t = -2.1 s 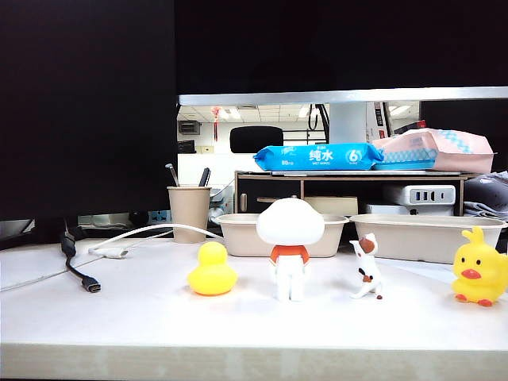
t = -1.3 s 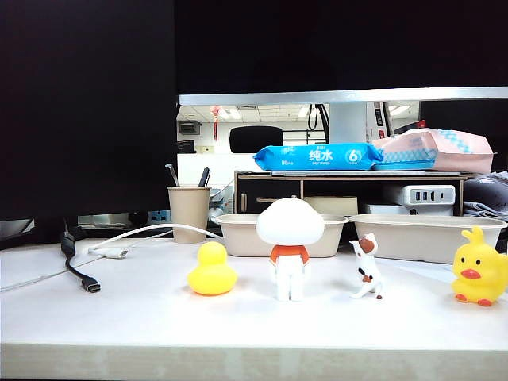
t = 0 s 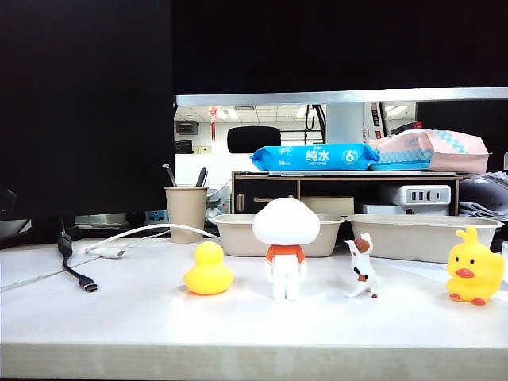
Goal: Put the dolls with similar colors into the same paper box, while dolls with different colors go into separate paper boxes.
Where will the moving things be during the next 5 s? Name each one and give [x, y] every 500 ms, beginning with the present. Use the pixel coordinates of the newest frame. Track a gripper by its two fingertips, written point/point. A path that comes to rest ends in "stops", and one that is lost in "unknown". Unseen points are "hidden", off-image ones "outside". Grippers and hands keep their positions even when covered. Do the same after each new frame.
small yellow rubber duck: [212, 271] [212, 271] [212, 271] [212, 271] [212, 271] [212, 270] [212, 269] [220, 249] [245, 184] [262, 187] [252, 209]
robot's left gripper: [9, 207]/[9, 207] [9, 206]/[9, 206] [9, 207]/[9, 207] [9, 206]/[9, 206] [9, 206]/[9, 206] [9, 207]/[9, 207] [9, 207]/[9, 207] [9, 207]/[9, 207] [9, 204]/[9, 204] outside outside
robot's right gripper: outside [215, 161]/[238, 171] [179, 236]/[230, 227] [175, 269]/[227, 256] [181, 292]/[232, 275] [189, 298]/[227, 283] [200, 290]/[222, 281] [208, 274]/[228, 265] [235, 198]/[253, 194] [249, 193]/[267, 189] [244, 221]/[261, 216]

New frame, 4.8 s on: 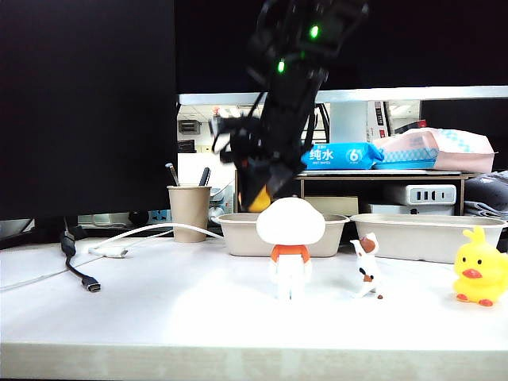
small yellow rubber duck: [256, 195] [248, 227] [246, 234] stops
robot's left gripper: outside outside outside [11, 222]/[11, 222] stops
robot's right gripper: [245, 206]/[262, 202] [229, 222]/[271, 211] [245, 173]/[286, 169] [259, 140]/[306, 153] [219, 175]/[275, 179] [236, 190]/[288, 181] [272, 238]/[320, 219] [265, 248]/[314, 227] [266, 253]/[315, 232] [270, 252]/[305, 237] [276, 249]/[298, 240]

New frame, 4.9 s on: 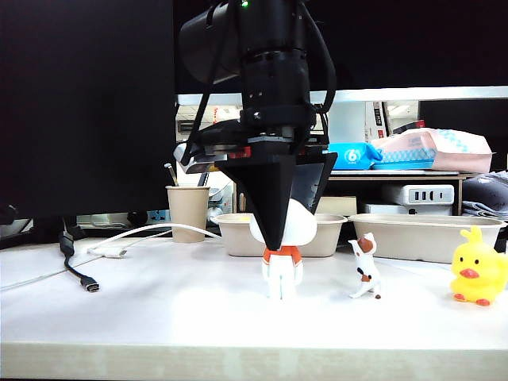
white big-headed doll with orange shirt: [283, 247] [295, 212] [309, 178] [362, 162] [386, 161] [388, 194] [395, 217] [419, 230] hidden hidden hidden
robot's left gripper: [11, 222]/[11, 222] [18, 222]/[18, 222] [37, 223]/[37, 223] [45, 209]/[45, 209] [33, 142]/[33, 142] [2, 119]/[2, 119] [3, 119]/[3, 119] [39, 219]/[39, 219] [44, 240]/[44, 240] stops
robot's right gripper: [276, 249]/[298, 240] [274, 237]/[295, 229] [305, 176]/[325, 172] [360, 165]/[380, 161] [380, 156]/[398, 152] [382, 201]/[400, 196] [381, 203]/[408, 196] [370, 131]/[409, 133] [370, 197]/[409, 197] [332, 225]/[383, 219] [344, 265]/[395, 253]

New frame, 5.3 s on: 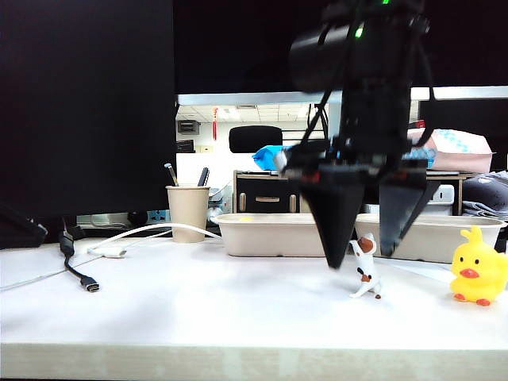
white spotted cat figurine: [367, 268] [367, 268] [368, 268] [371, 269] [373, 269] [370, 261] [367, 227] [372, 179] [395, 186] hidden hidden
robot's left gripper: [44, 240]/[44, 240] [44, 240]/[44, 240] [44, 240]/[44, 240] [44, 240]/[44, 240] [44, 240]/[44, 240] [45, 236]/[45, 236] [45, 191]/[45, 191] [29, 122]/[29, 122] [7, 124]/[7, 124] [9, 131]/[9, 131] [38, 215]/[38, 215]
robot's right gripper: [334, 269]/[385, 257] [341, 295]/[382, 283] [348, 294]/[373, 286] [350, 291]/[366, 286] [353, 291]/[368, 287] [351, 288]/[365, 283] [349, 247]/[363, 244] [357, 183]/[370, 182] [384, 198]/[397, 195] [382, 202]/[408, 197] [426, 120]/[457, 117]

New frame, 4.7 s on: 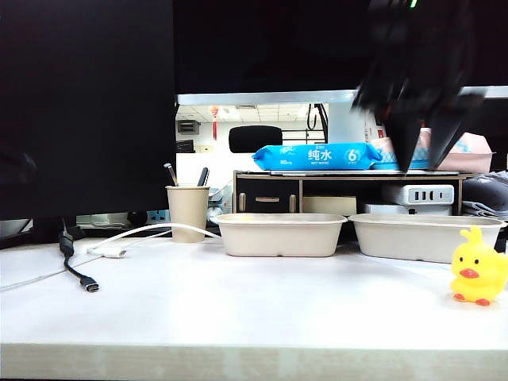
yellow tufted duckling toy with orange feet: [479, 269] [479, 269] [479, 269] [479, 269] [479, 269] [477, 269] [473, 270] [475, 270] [468, 262] [421, 218] [343, 173]
robot's left gripper: [28, 175]/[28, 175] [36, 239]/[36, 239] [35, 251]/[35, 251] [41, 252]/[41, 252] [41, 252]/[41, 252] [41, 252]/[41, 252] [41, 252]/[41, 252] [41, 252]/[41, 252] [41, 252]/[41, 252] [18, 199]/[18, 199] outside
robot's right gripper: [403, 174]/[432, 169] [443, 111]/[476, 112] [447, 185]/[490, 189] [448, 225]/outside [443, 248]/[505, 247] [433, 285]/[494, 280] [441, 295]/[498, 278] [460, 292]/[490, 284] [463, 290]/[484, 283] [402, 231]/[424, 231] [322, 186]/[341, 189]

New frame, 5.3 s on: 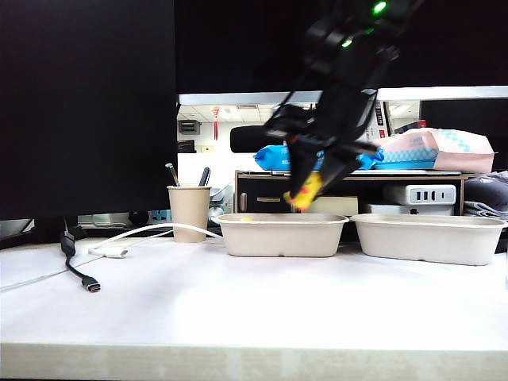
yellow tufted duckling toy with orange feet: [303, 188] [291, 210] hidden hidden hidden hidden hidden hidden hidden hidden hidden
robot's right gripper: [292, 198]/[310, 200] [273, 208]/[299, 211] [300, 150]/[302, 151] [395, 18]/[397, 19] outside outside outside outside outside outside outside

